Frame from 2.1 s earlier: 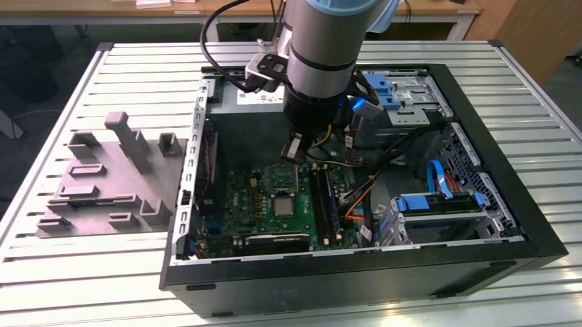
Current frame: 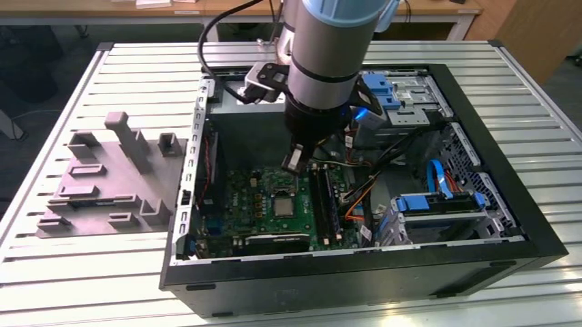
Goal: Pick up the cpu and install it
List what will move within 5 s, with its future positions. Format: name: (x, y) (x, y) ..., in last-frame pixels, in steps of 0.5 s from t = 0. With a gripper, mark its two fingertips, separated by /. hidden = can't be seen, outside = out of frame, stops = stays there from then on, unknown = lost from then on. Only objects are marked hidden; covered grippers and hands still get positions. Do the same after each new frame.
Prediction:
metal CPU socket load plate: (283, 185) (283, 201) (284, 208) stops
gripper: (300, 172)/(300, 173) (301, 179)/(301, 179) (301, 184)/(301, 185) (301, 186)/(301, 186) (301, 186)/(301, 186) (301, 186)/(301, 186) (304, 185)/(304, 186) (309, 181)/(309, 181) (309, 176)/(309, 176) (311, 172)/(311, 172) (312, 169)/(311, 169)

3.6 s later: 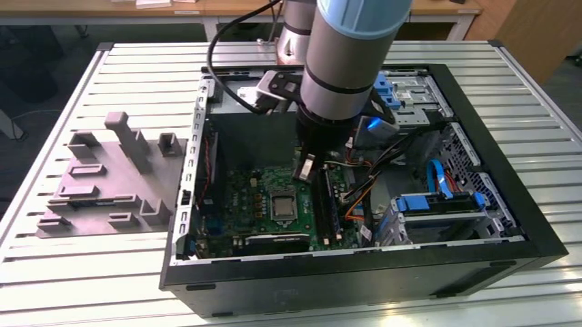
gripper: (309, 180)/(309, 180) (309, 175)/(309, 175) (311, 172)/(311, 172) (312, 169)/(312, 169) (312, 167)/(312, 167) (311, 165)/(311, 165) (310, 164)/(310, 164) (308, 164)/(307, 164) (306, 164)/(306, 164) (305, 166)/(305, 166) (305, 169)/(305, 170)

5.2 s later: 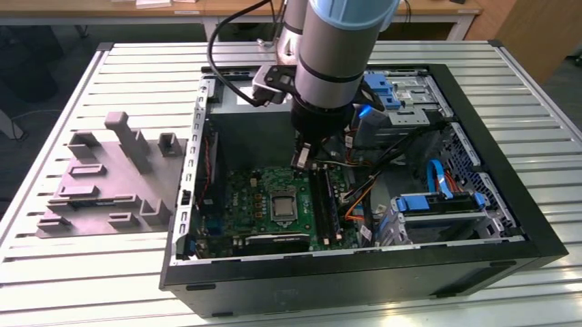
gripper: (305, 170)/(305, 171) (305, 171)/(305, 171) (305, 171)/(305, 171) (305, 171)/(305, 172) (305, 175)/(305, 175) (305, 177)/(305, 178) (305, 179)/(304, 179) (304, 180)/(304, 180) stops

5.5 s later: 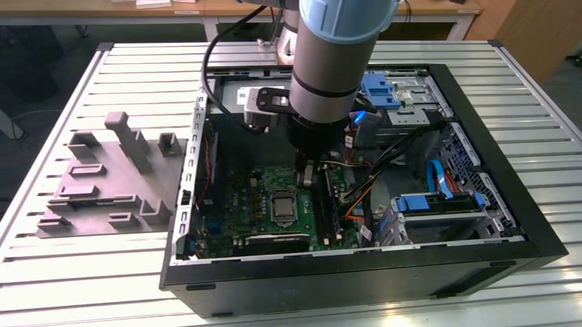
gripper: (302, 185)/(302, 185) (302, 187)/(302, 187) (302, 189)/(302, 190) (302, 192)/(302, 192) (302, 195)/(302, 196) (302, 199)/(302, 199) (302, 200)/(302, 201) (302, 201)/(302, 201) (303, 202)/(303, 202) stops

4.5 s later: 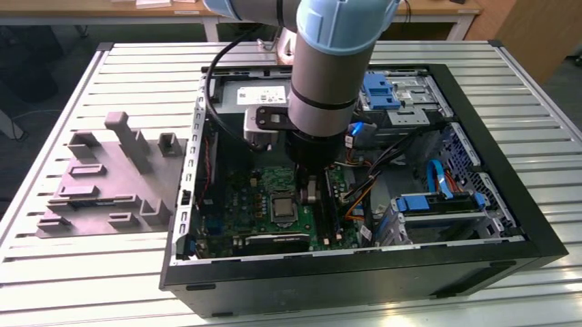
gripper: (303, 203)/(303, 204) (303, 206)/(303, 206) (303, 209)/(303, 209) (303, 211)/(303, 211) (304, 213)/(304, 213) stops

